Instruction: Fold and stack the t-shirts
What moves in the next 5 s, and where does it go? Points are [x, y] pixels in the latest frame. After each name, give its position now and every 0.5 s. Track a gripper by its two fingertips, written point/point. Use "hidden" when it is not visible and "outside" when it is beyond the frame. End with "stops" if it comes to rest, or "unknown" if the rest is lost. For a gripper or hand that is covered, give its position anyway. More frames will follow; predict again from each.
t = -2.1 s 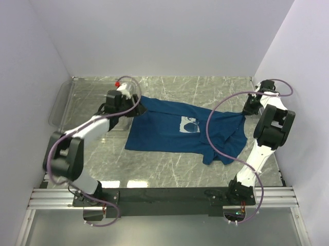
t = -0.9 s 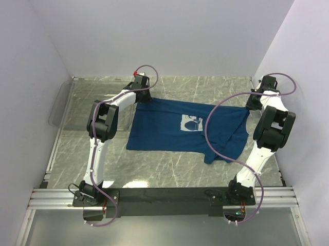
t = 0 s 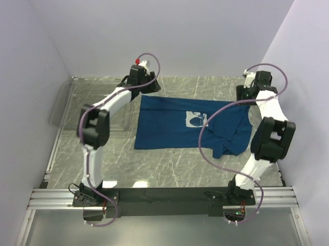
robot's left gripper: [153, 90]/[160, 89] [137, 128]/[146, 126] [135, 142]/[143, 139] [135, 147]/[139, 145] [135, 144]/[135, 144] [134, 146]/[134, 146] [134, 145]/[134, 145] [134, 144]/[134, 144] [136, 141]/[136, 141] stops
robot's right gripper: [237, 105]/[246, 104] [229, 157]/[234, 152] [228, 152]/[232, 147] [228, 150]/[230, 147] [238, 150]/[238, 150] [236, 152]/[242, 148] [226, 158]/[230, 154] [225, 149]/[225, 149] [219, 129]/[223, 126] [222, 152]/[226, 149] [223, 152]/[227, 149]

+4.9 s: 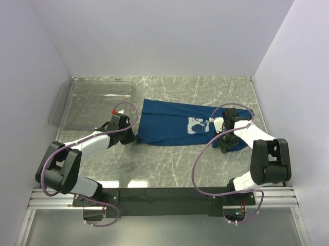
blue t-shirt: [194, 126] [194, 125] [194, 125] [194, 125] [194, 126] [195, 126] [196, 128] [199, 131] [199, 133] stops
robot's left gripper: [137, 139]/[137, 139] [137, 140]/[137, 140] [137, 140]/[137, 140] [137, 140]/[137, 140] [137, 140]/[137, 140] [137, 140]/[137, 140] [137, 140]/[137, 140] [137, 140]/[137, 140] [134, 141]/[134, 141] [133, 141]/[133, 141] [130, 141]/[135, 139]
robot's right gripper: [223, 152]/[228, 149] [232, 142]/[232, 142] [238, 131]/[246, 128] [231, 146]/[238, 143] [228, 147]/[234, 146] [236, 147]/[236, 147] [249, 158]/[249, 158] [254, 168]/[254, 168] [252, 175]/[252, 175] [253, 181]/[253, 180] [251, 137]/[259, 134]

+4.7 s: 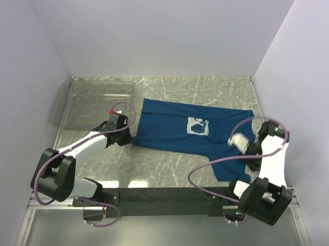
robot's left gripper: [133, 141]/[133, 141] [127, 137]/[138, 133] [130, 129]/[140, 125] [146, 111]/[149, 110] [154, 109]/[155, 109] [153, 108]/[155, 108] [148, 103]/[150, 102] [150, 97]/[158, 96] [131, 115]/[143, 114] [123, 139]/[135, 135] [121, 145]/[132, 139]
robot's right gripper: [252, 171]/[255, 163] [246, 125]/[254, 124] [240, 112]/[247, 112] [240, 112]/[244, 111] [239, 114]/[240, 114] [239, 109]/[239, 109] [234, 99]/[235, 99] [230, 98]/[237, 94] [225, 163]/[227, 156] [222, 175]/[221, 168] [214, 176]/[215, 168]

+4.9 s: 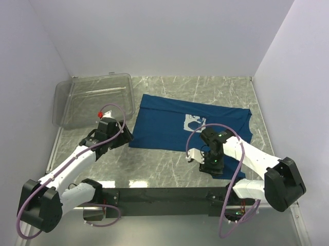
blue t-shirt: [195, 131] [195, 131] [195, 131] [195, 131] [195, 131] [200, 129] stops
robot's left gripper: [121, 142]/[133, 137] [122, 144]/[134, 139] [133, 126]/[144, 123] [134, 127]/[145, 124] [136, 123]/[147, 121] [135, 122]/[146, 119] [134, 120]/[145, 117] [132, 128]/[142, 125] stops
robot's right gripper: [215, 177]/[214, 169] [230, 158]/[236, 153] [245, 114]/[255, 115] [244, 109]/[253, 112] [246, 111]/[247, 112] [248, 102]/[248, 102] [242, 104]/[251, 103] [223, 126]/[229, 125] [224, 127]/[230, 124] [227, 127]/[228, 126] [228, 129]/[229, 129]

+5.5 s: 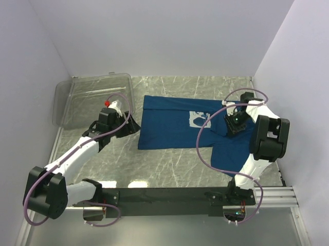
robot's left gripper: [130, 131]/[140, 128] [129, 133]/[139, 130] [133, 145]/[141, 141] [136, 148]/[143, 145] [140, 146]/[140, 146] stops
robot's right gripper: [229, 136]/[232, 135] [233, 140]/[238, 138] [232, 151]/[238, 146] [230, 160]/[234, 154] [232, 162]/[237, 157] [242, 159]/[247, 152] [242, 173]/[246, 166] [241, 178]/[243, 170] [239, 178]/[241, 170] [241, 183]/[242, 174] [242, 175]/[242, 174]

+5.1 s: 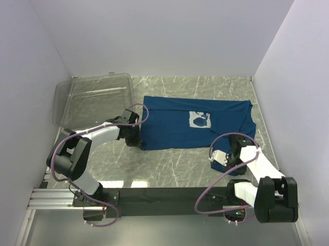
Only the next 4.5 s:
blue t-shirt: [202, 128] [200, 127] [196, 124] [197, 120] [198, 117] stops
robot's left gripper: [142, 146]/[142, 146] [140, 142]/[140, 142] [140, 137]/[140, 137] [140, 119]/[140, 119] [141, 112]/[141, 112] [142, 111]/[142, 111] [142, 111]/[142, 111] [143, 109]/[143, 109] [142, 108]/[142, 108] [139, 104]/[145, 103]
robot's right gripper: [241, 174]/[241, 174] [237, 161]/[237, 161] [244, 131]/[244, 131] [240, 115]/[240, 115] [239, 108]/[239, 108] [240, 103]/[240, 103] [241, 102]/[241, 102] [237, 100]/[237, 100] [235, 100]/[235, 100] [229, 93]/[237, 94]

